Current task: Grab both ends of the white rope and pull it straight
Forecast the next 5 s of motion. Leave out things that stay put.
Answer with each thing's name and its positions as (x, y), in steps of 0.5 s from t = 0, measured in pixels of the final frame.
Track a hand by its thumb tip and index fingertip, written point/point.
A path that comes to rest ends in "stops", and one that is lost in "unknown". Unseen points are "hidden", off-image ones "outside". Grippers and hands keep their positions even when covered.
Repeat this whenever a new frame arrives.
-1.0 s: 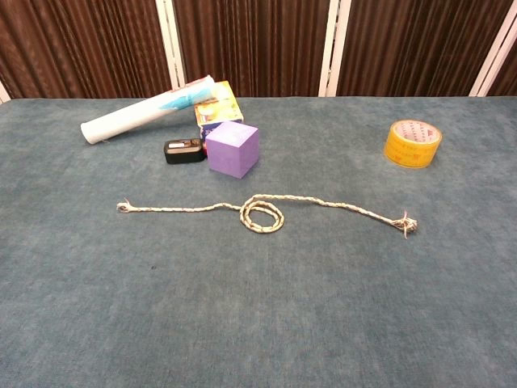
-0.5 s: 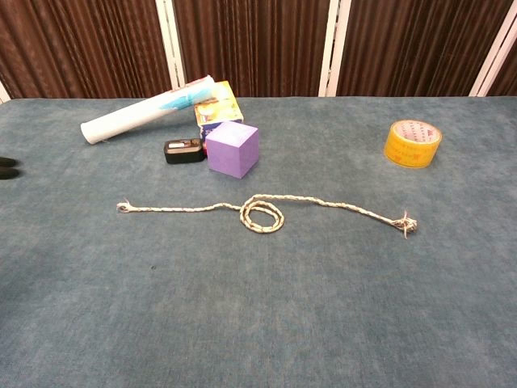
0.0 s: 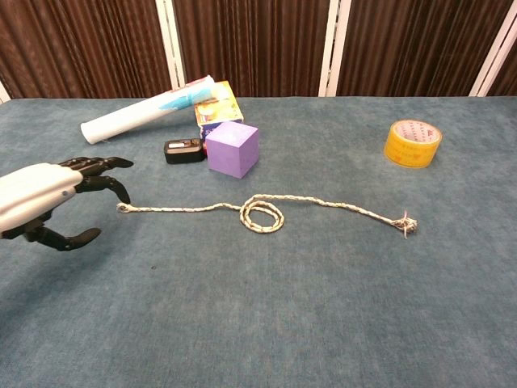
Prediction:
left robot hand: (100, 231)/(128, 203) (117, 217)/(137, 199) (125, 214)/(140, 201) (128, 212)/(134, 207) (128, 211)/(131, 207) (121, 209)/(123, 205) (111, 205)/(113, 201) (109, 203)/(111, 199) (108, 201)/(110, 197) (104, 199)/(106, 195) (92, 193)/(94, 189)
right robot hand: outside outside outside outside outside outside (445, 233)/(431, 206) (415, 230)/(407, 216) (405, 233)/(400, 222) (407, 230)/(403, 222) (448, 207)/(442, 197)

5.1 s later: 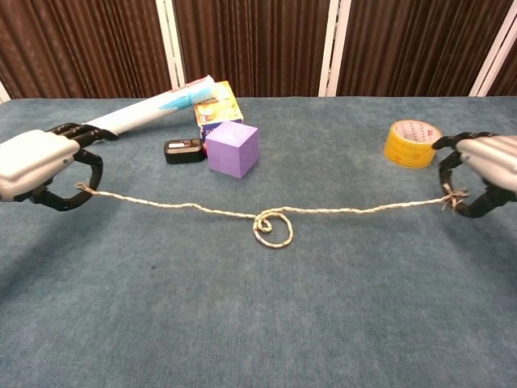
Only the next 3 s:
white rope: (272, 214) (278, 226) (283, 220) (284, 220) (286, 230) (291, 226) (291, 226)
left robot hand: (90, 192)/(93, 188) (50, 197)/(51, 192) (28, 200)/(30, 195) (24, 208)/(26, 203) (29, 220)/(32, 215) (32, 229)/(66, 191) (8, 215)/(20, 161)
right robot hand: (453, 204)/(448, 194) (513, 199)/(511, 186) outside outside outside outside outside

